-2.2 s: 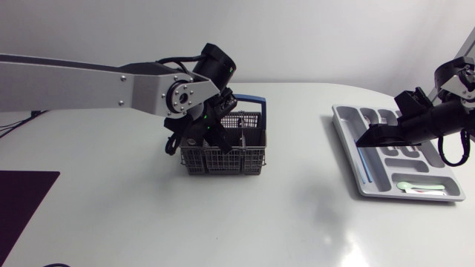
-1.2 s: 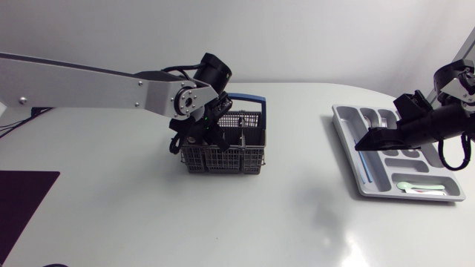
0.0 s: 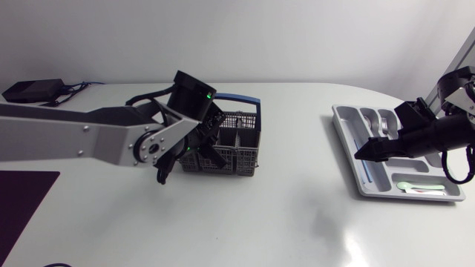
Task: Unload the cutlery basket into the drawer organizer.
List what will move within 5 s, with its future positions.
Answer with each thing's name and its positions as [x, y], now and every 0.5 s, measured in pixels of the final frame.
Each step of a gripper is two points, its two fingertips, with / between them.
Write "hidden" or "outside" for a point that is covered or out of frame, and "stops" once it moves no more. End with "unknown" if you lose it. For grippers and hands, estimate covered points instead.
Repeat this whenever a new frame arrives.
small metal spoon: hidden [208, 119] [223, 108] [246, 126] [254, 130] [255, 129] [257, 128] [287, 149] [348, 169] [415, 186] [426, 191]
robot's left gripper: [211, 132]/[211, 133] [203, 93]/[204, 93] [211, 89]/[211, 89] [240, 109]/[240, 109] [246, 115]/[246, 115] [244, 111]/[244, 111] [235, 104]/[244, 107] [179, 53]/[192, 54] [158, 69]/[170, 76] [167, 87]/[177, 98] [170, 93]/[179, 106]
robot's right gripper: [352, 158]/[377, 156] [351, 149]/[377, 142] [324, 145]/[350, 126] [270, 164]/[293, 138] [245, 137]/[268, 117] [248, 132]/[254, 127] [249, 133]/[250, 133] [276, 161]/[276, 161] [348, 174]/[348, 174] [414, 186]/[414, 182] [422, 191]/[422, 178]

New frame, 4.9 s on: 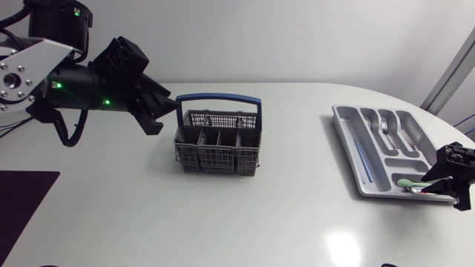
robot's left gripper: [170, 93]/[180, 105] [174, 99]/[180, 115] [167, 113]/[171, 128] [167, 134]/[171, 147] [181, 147]/[185, 158] [177, 148]/[181, 160] [169, 151]/[174, 163] [166, 153]/[172, 165] stops
robot's right gripper: [421, 194]/[421, 183] [408, 185]/[413, 157] [316, 179]/[328, 153] [231, 155]/[252, 137] [208, 148]/[230, 132] [190, 150]/[211, 134] [186, 143]/[196, 135] [183, 145]/[189, 141] [184, 143]/[186, 141] [184, 142]/[185, 142] [185, 134]/[185, 134]

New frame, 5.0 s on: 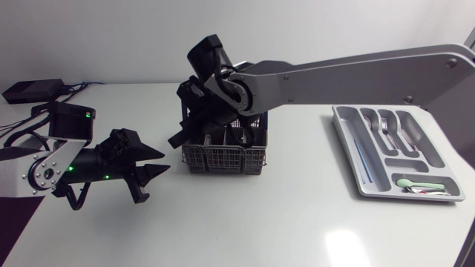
grey cutlery basket with blue handle: [224, 139] [224, 139] [224, 139] [224, 139] [224, 139] [224, 139] [224, 139] [224, 139] [226, 138] [232, 138] [238, 138]
small metal spoon: hidden [202, 121] [238, 104] [331, 139] [388, 165] [428, 188] [424, 191] stops
robot's left gripper: [165, 155]/[171, 167] [167, 157]/[172, 169] [171, 157]/[176, 170] [173, 157]/[179, 170] [175, 160]/[181, 173] [173, 158]/[179, 171] [167, 151]/[174, 163] [166, 137]/[174, 145] [177, 130]/[184, 138] [187, 129]/[194, 137] [193, 131]/[201, 139]
robot's right gripper: [185, 134]/[185, 134] [196, 116]/[196, 116] [229, 71]/[229, 71] [346, 139]/[346, 139] [432, 161]/[432, 161] [435, 178]/[436, 178] [414, 182]/[440, 177] [337, 155]/[363, 140] [277, 153]/[298, 140] [273, 145]/[295, 132] [280, 147]/[303, 134]

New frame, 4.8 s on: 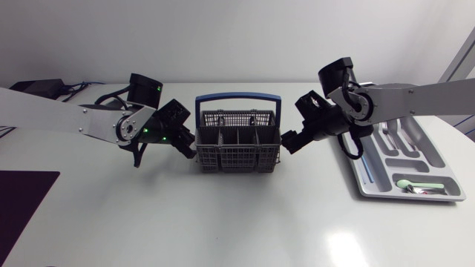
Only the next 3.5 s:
robot's left gripper: [193, 131]/[200, 139] [193, 131]/[200, 139] [164, 117]/[180, 130] [116, 96]/[145, 114] [100, 111]/[134, 131] [79, 125]/[119, 143] [67, 148]/[109, 159] [60, 162]/[101, 165]
robot's right gripper: [279, 146]/[301, 133] [282, 147]/[304, 134] [295, 151]/[319, 138] [350, 129]/[385, 116] [377, 144]/[416, 134] [379, 159]/[421, 147] [377, 164]/[422, 155] [374, 165]/[417, 164]

